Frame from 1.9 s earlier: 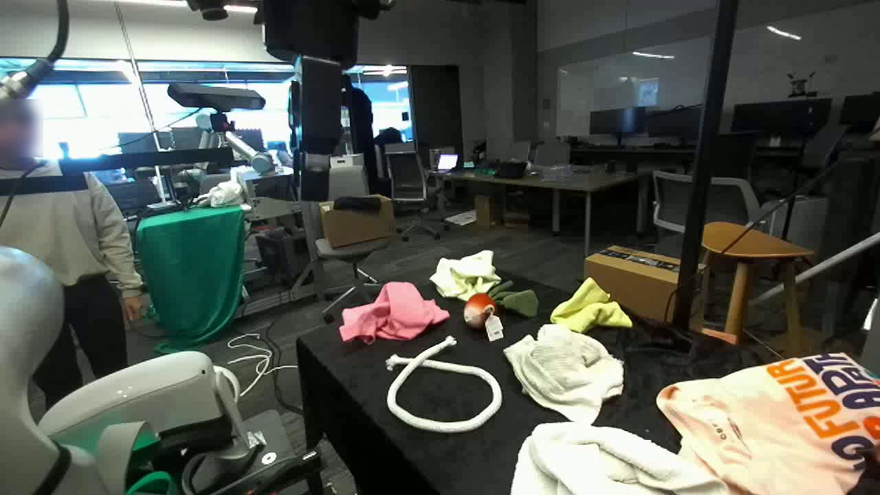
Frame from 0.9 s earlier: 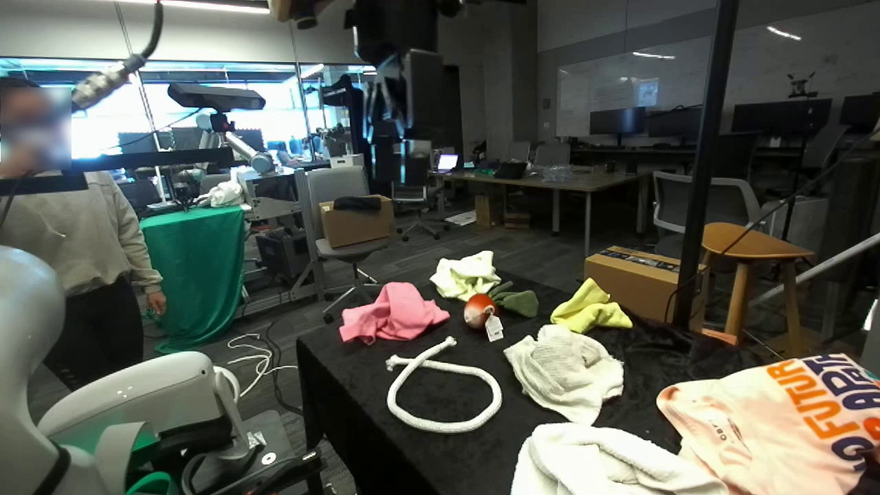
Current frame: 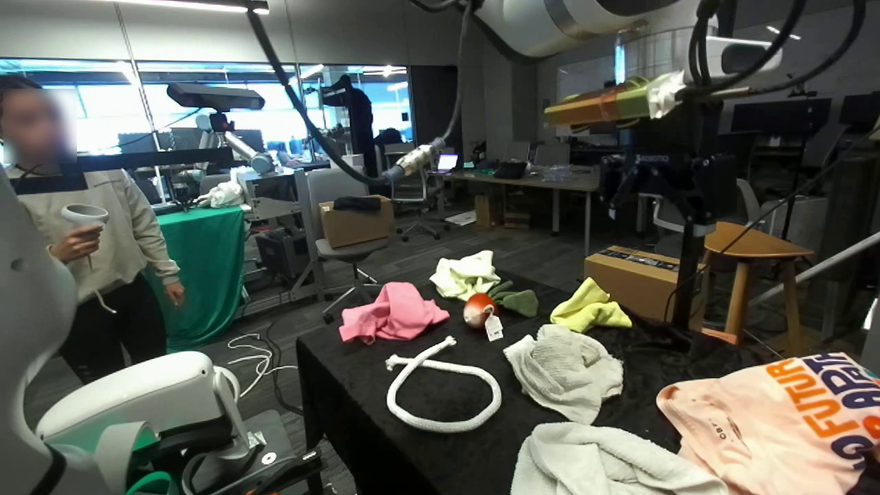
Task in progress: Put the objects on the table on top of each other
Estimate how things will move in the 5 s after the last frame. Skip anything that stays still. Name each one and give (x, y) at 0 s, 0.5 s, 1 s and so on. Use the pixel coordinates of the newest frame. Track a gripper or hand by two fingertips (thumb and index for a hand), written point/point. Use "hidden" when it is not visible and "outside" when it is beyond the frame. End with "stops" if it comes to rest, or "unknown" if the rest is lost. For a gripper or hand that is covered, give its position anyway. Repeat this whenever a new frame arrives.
peach printed t-shirt: (787, 432) (787, 432) (787, 432) (787, 432) (787, 432) (787, 432) (787, 432) (787, 432) (788, 433) (792, 428) (798, 391)
hand on the left: (83, 223)/(102, 227) (97, 259)/(117, 267) (106, 294)/(125, 304) (112, 315)/(132, 321) outside outside outside outside outside outside outside
gripper: (695, 257)/(628, 240) (721, 300)/(659, 276) (735, 353)/(675, 322) (731, 402)/(672, 366) (723, 414)/(667, 377) (736, 420)/(685, 382) (757, 415)/(707, 378) (769, 436)/(720, 398) (756, 438)/(729, 417) (766, 411)/(759, 406) (790, 346)/(781, 342)

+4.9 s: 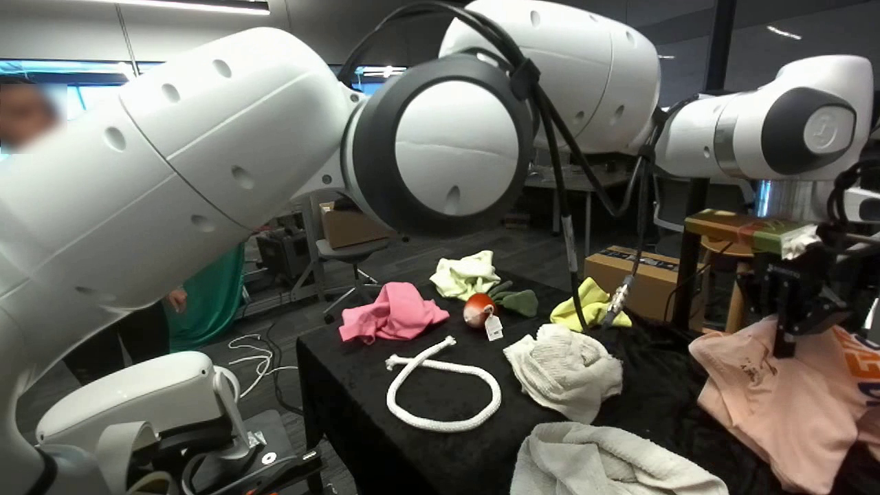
peach printed t-shirt: (797, 401) (796, 323) (705, 252) (613, 193) (531, 192) (494, 220) (490, 233) (489, 246) (488, 258) (493, 291) (500, 374)
hand on the left: outside outside outside (94, 158)/(113, 161) (122, 162)/(139, 167) (106, 164)/(124, 169) (85, 166)/(103, 170) (91, 168)/(110, 174) (102, 170)/(121, 177) (105, 170)/(131, 175) (87, 183)/(110, 188)
hand on the right: (169, 305)/(179, 312) (175, 306)/(183, 315) (177, 303)/(185, 312) (180, 300)/(188, 308) stops
gripper: (787, 358)/(779, 353) (783, 267)/(773, 264) (712, 185)/(701, 184) (612, 106)/(603, 108) (526, 126)/(519, 127) (499, 160)/(492, 160) (493, 172)/(486, 172) (493, 185)/(486, 185) (492, 198)/(485, 198) (505, 198)/(483, 198) (526, 192)/(477, 193)

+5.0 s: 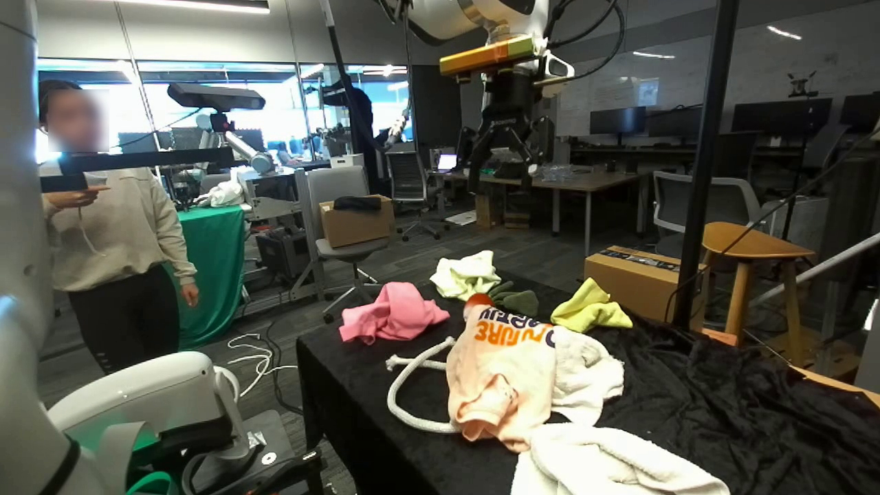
hand on the left: (87, 183)/(110, 188) (57, 188)/(76, 194) (36, 191)/(51, 198) outside outside outside outside outside outside outside outside
hand on the right: (186, 300)/(193, 308) (184, 301)/(190, 310) (176, 305)/(182, 313) (151, 311)/(158, 320) (139, 312)/(146, 320) (137, 310)/(145, 319) (141, 308)/(149, 316) (147, 302)/(155, 309) (150, 300)/(158, 307) (146, 308)/(154, 316) (146, 307)/(154, 315)
gripper: (526, 192)/(477, 193) (544, 231)/(496, 220) (510, 290)/(480, 265) (490, 354)/(475, 317) (476, 432)/(477, 381) (480, 469)/(500, 415) (501, 480)/(533, 429) (539, 494)/(578, 448) (570, 493)/(611, 451) outside/(609, 470) outside/(606, 481)

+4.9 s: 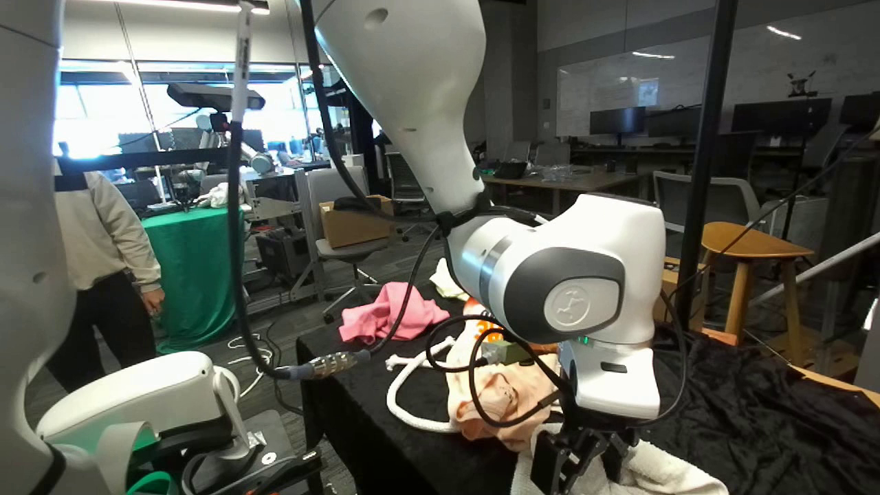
white towel: (610, 470) (613, 471) (615, 472) (641, 455) (679, 432) (670, 338) (633, 297) (590, 270) (556, 271) (536, 303) (532, 371)
hand on the left: outside outside outside outside (16, 193)/(30, 199) (40, 183)/(57, 189) (43, 171)/(60, 177) (41, 159)/(58, 164) (64, 177)/(85, 183) (72, 185)/(94, 193) (81, 183)/(104, 190)
gripper: outside/(606, 479) outside/(606, 493) outside (645, 461)/(648, 457) (681, 371)/(682, 367) (684, 268)/(684, 266) (649, 205)/(648, 204) (607, 181)/(605, 181) (571, 167)/(567, 168) (549, 223)/(545, 223) (551, 234)/(530, 233)

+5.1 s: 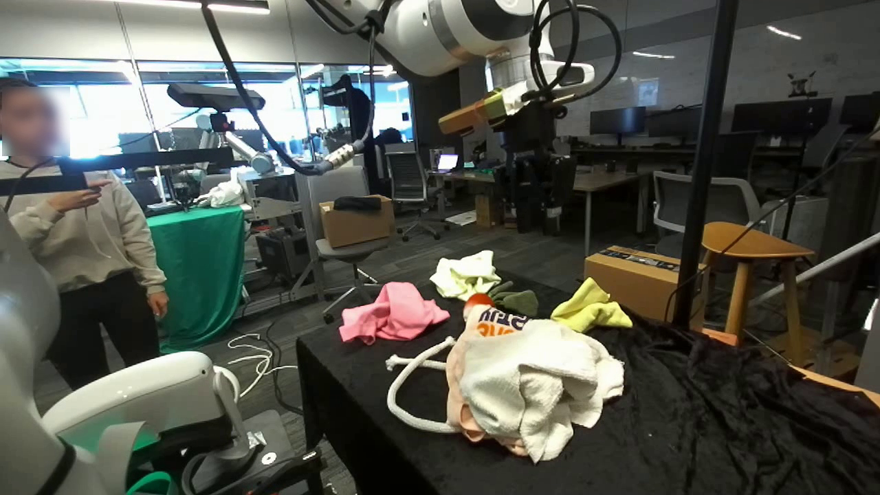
hand on the left: (83, 183)/(106, 190) (128, 178)/(151, 181) (167, 179)/(185, 183) (163, 189)/(181, 192) (159, 198)/(177, 200) (166, 208)/(183, 209) (175, 219)/(190, 218) (179, 230)/(193, 230) outside outside outside
hand on the right: (151, 309)/(158, 318) (160, 306)/(168, 314) (178, 294)/(187, 303) (150, 294)/(159, 302) (136, 298)/(145, 306) (134, 293)/(143, 301) (134, 288)/(143, 295) (134, 286)/(144, 293) outside outside outside
gripper: (553, 233)/(529, 232) (567, 215)/(522, 215) (540, 185)/(497, 191) (503, 187)/(465, 196) (486, 214)/(449, 221) (464, 231)/(431, 236) (457, 244)/(429, 245) (471, 253)/(448, 252) (472, 266)/(452, 264) (473, 271)/(454, 268) (480, 275)/(464, 272)

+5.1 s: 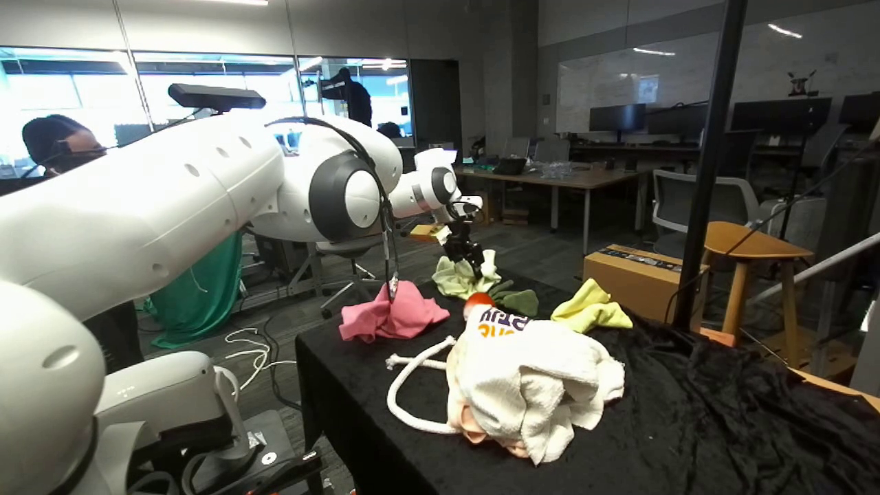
pale green cloth: (465, 276) (466, 274) (468, 265) (476, 241) (498, 223) (520, 205) (529, 218) (525, 257) (522, 297) (520, 332) (517, 334)
hand on the left: outside outside outside outside outside outside outside outside (45, 190)/(70, 197) (54, 188)/(79, 196) (96, 188)/(120, 191)
gripper: (480, 276)/(465, 273) (481, 278)/(476, 277) (476, 255)/(475, 255) (494, 203)/(493, 203) (533, 162)/(531, 162) (542, 138)/(541, 138) (533, 161)/(531, 160) (521, 242)/(519, 241) (502, 290)/(500, 289) (507, 286)/(489, 277) (543, 252)/(501, 244)

